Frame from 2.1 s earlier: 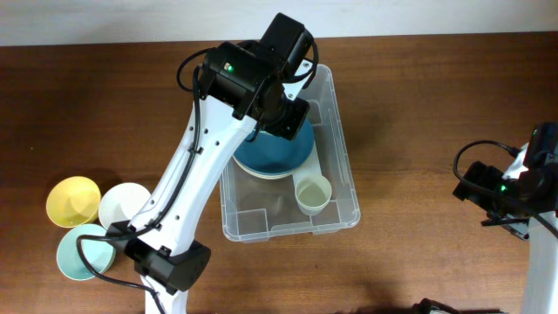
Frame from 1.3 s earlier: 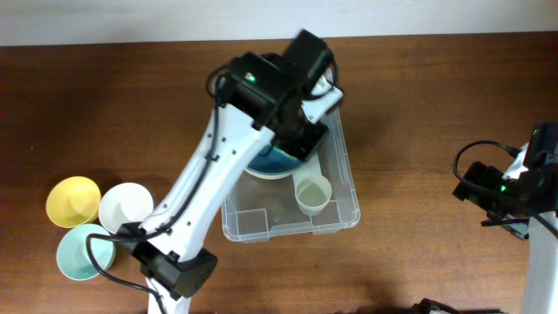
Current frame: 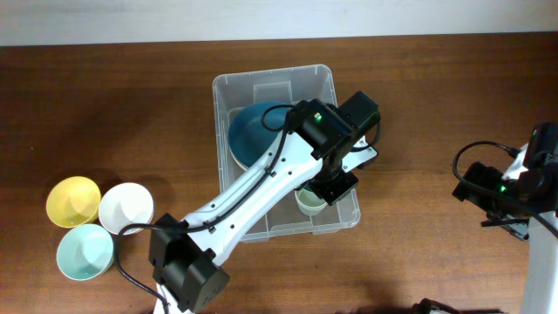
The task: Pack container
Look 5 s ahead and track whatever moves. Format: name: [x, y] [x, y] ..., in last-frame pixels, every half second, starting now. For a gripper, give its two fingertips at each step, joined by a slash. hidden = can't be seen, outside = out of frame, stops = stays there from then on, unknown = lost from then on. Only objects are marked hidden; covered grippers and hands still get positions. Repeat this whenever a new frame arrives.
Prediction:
white bowl: [126, 208] [126, 208] [126, 208] [126, 208] [126, 208] [126, 208] [126, 208] [126, 208] [128, 207] [148, 196] [211, 179]
robot's left gripper: [328, 192]/[329, 192] [321, 183]/[334, 198] [250, 134]/[272, 144] [131, 123]/[164, 117] [122, 138]/[156, 131] [97, 164]/[134, 153] [128, 206]/[166, 191] [129, 205]/[165, 186] [150, 199]/[155, 196] [169, 183]/[169, 183] [235, 165]/[235, 165]
robot's right gripper: [460, 189]/[500, 216] [460, 189]/[500, 216] [459, 190]/[500, 217] [456, 189]/[501, 218] [454, 189]/[499, 218] [451, 187]/[495, 215] stops

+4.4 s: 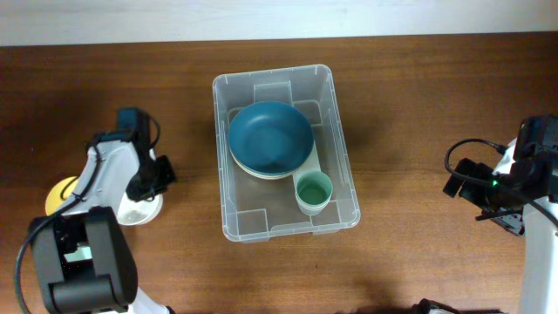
white bowl: [135, 200] [199, 182] [236, 184] [260, 201] [262, 204] [262, 204] [262, 204] [262, 204] [262, 204] [262, 204] hidden
yellow bowl: [74, 201] [74, 201] [74, 201] [74, 201] [74, 201] [74, 201] [78, 200] [83, 199] [144, 172] [225, 172] [256, 189]
robot's left gripper: [159, 193]/[159, 193] [216, 151]/[216, 151] [273, 197]/[273, 197] [269, 201]/[280, 206] [177, 153]/[202, 152] [81, 185]/[108, 168] [90, 200]/[116, 182] [106, 197]/[106, 197] [149, 146]/[149, 146] [268, 179]/[268, 179] [274, 191]/[291, 198]

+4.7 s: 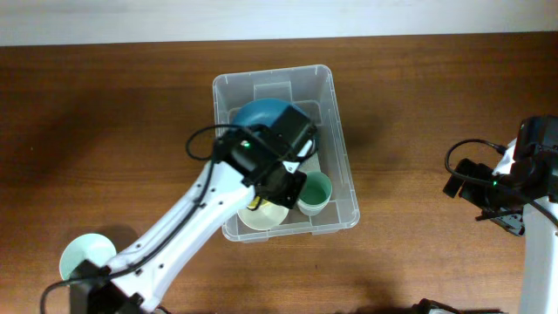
yellow bowl: [254, 183] [257, 193] [260, 203] stops
mint green bowl: [88, 260] [89, 260] [90, 261] [90, 261] [90, 261] [102, 259] [146, 184] [235, 179] [259, 203] stops
robot's left gripper: [282, 191]/[282, 191] [254, 184]/[271, 189] [106, 179]/[129, 162] [85, 243]/[96, 218] [101, 261]/[113, 235] [116, 238]/[116, 238] [165, 153]/[165, 153] [278, 177]/[278, 177] [271, 179]/[301, 190] [279, 180]/[279, 180] [281, 190]/[281, 190]

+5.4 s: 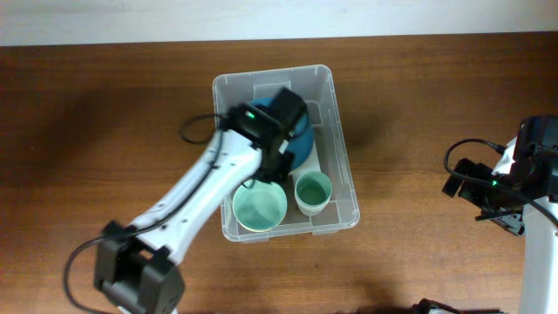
robot's left gripper: [268, 175]/[268, 176] [144, 119]/[184, 114] [179, 136]/[179, 136] [205, 132]/[205, 132] [213, 130]/[213, 130] [215, 129]/[215, 129] [171, 106]/[210, 105] [144, 96]/[190, 94] [101, 126]/[161, 122] [113, 207]/[168, 197] [114, 213]/[169, 202]
robot's right gripper: [447, 187]/[492, 214] [394, 148]/[440, 158] [389, 181]/[413, 186] [365, 197]/[390, 198] [356, 200]/[381, 199] [352, 199]/[377, 198] [362, 128]/[403, 128] [375, 106]/[420, 106] [404, 141]/[456, 144] [408, 190]/[459, 195] [408, 192]/[458, 197]

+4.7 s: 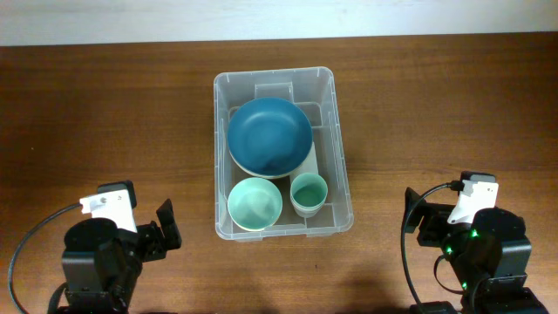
robot's left gripper: [114, 213]/[169, 202] [114, 213]/[169, 203] [115, 213]/[169, 203] [115, 213]/[169, 203] [115, 213]/[169, 203] [115, 214]/[170, 204] [132, 208]/[184, 207] [141, 192]/[192, 193] [148, 197]/[197, 200] [148, 197]/[197, 200] [144, 198]/[193, 199]
robot's right gripper: [408, 190]/[459, 195] [406, 188]/[457, 191] [412, 181]/[463, 182] [398, 189]/[444, 190] stops

